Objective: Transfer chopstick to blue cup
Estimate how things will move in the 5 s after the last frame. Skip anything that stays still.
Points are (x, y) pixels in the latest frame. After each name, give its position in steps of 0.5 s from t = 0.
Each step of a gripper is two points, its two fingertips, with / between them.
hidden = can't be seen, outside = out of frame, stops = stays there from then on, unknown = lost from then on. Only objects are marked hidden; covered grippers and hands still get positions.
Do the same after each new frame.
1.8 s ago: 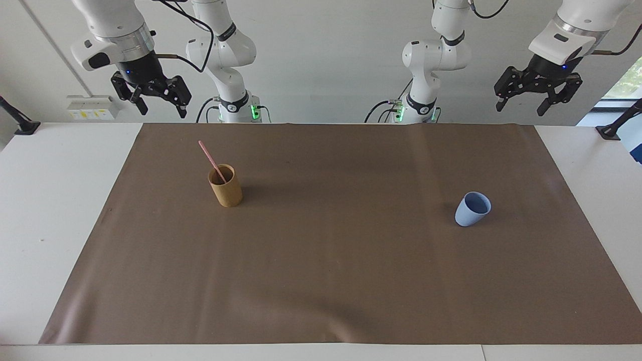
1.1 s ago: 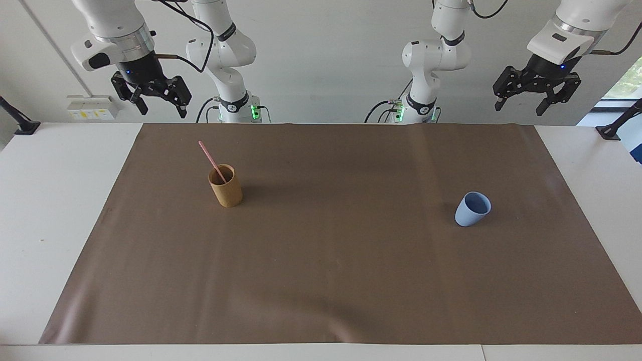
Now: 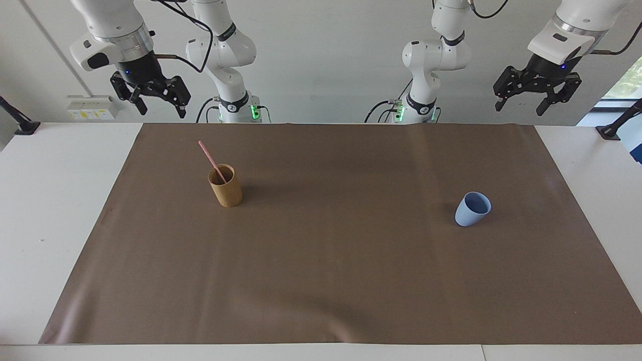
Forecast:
robot's left gripper: (500, 108)/(539, 112) (500, 108)/(539, 112) (500, 108)/(539, 112) (500, 108)/(539, 112) (500, 108)/(538, 112) (500, 108)/(538, 112) (500, 108)/(538, 112) (501, 109)/(540, 113) (503, 116)/(543, 119) (494, 148)/(531, 152) (493, 172)/(527, 174)

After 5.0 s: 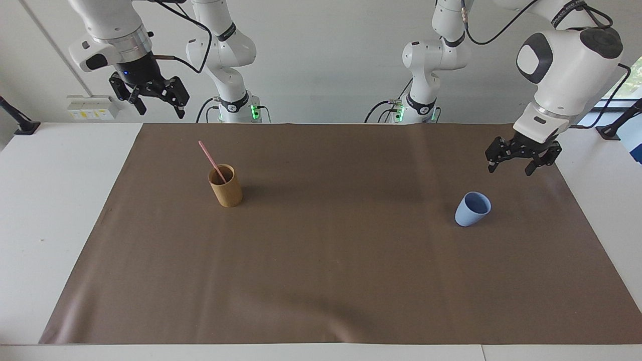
blue cup: (472, 209) (472, 209) (472, 209) (472, 209) (472, 209) (460, 204) (400, 194) (340, 183) (324, 182) stops
robot's left gripper: (493, 170)/(528, 173) (489, 189)/(520, 191) (482, 203)/(511, 204) (481, 209)/(492, 209) (485, 209)/(486, 209) (479, 203)/(481, 203) (410, 194)/(412, 194) (350, 180)/(351, 180) (329, 177)/(331, 177) (332, 179)/(333, 179) (330, 182)/(346, 180)
robot's right gripper: (145, 112)/(181, 116) (145, 112)/(180, 116) (145, 112)/(181, 115) (146, 110)/(181, 114) (146, 110)/(181, 114) (146, 110)/(181, 114) (146, 110)/(181, 114) (152, 120)/(188, 118) (175, 148)/(205, 136) (201, 156)/(226, 141) (197, 159)/(221, 145)

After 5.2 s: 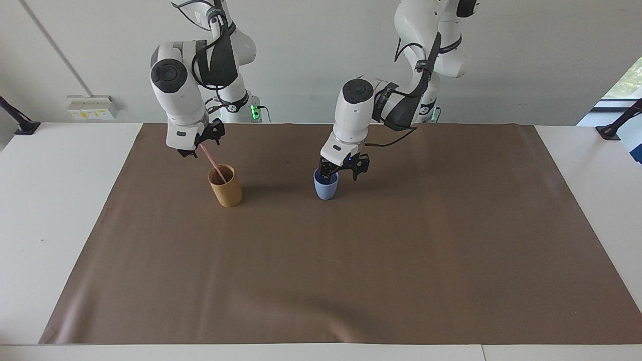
pink chopstick: (216, 169) (216, 169) (217, 169) (214, 160) (205, 135) (227, 125) (277, 127) (308, 135) (319, 140) (325, 148) (324, 156)
robot's left gripper: (329, 182)/(352, 180) (363, 171)/(393, 170) (423, 149)/(457, 153) (483, 131)/(520, 135) (495, 122)/(532, 125) (493, 120)/(529, 124) stops
robot's right gripper: (196, 155)/(216, 144) (198, 152)/(210, 145) (203, 149)/(206, 148) (198, 139)/(201, 137) (186, 106)/(189, 105) (214, 97)/(217, 96) (268, 96)/(271, 95) (309, 107)/(312, 106) (319, 116)/(322, 115) (318, 120)/(321, 119) (316, 125)/(323, 124)

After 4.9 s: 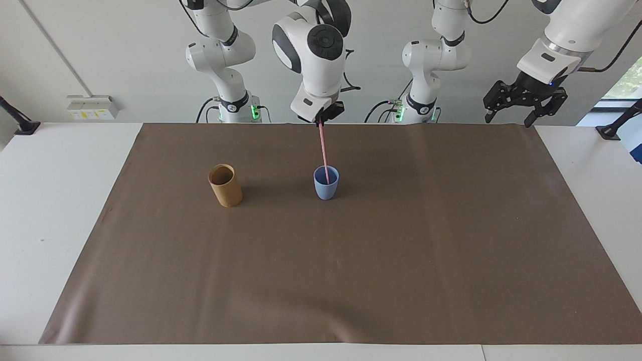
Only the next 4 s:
robot's right gripper: (318, 124)/(321, 124) (307, 125)/(331, 122) (290, 130)/(322, 128) (267, 132)/(301, 132) (242, 113)/(280, 115) (185, 94)/(222, 99) (143, 106)/(179, 111) (143, 117)/(177, 122) (142, 121)/(178, 124)

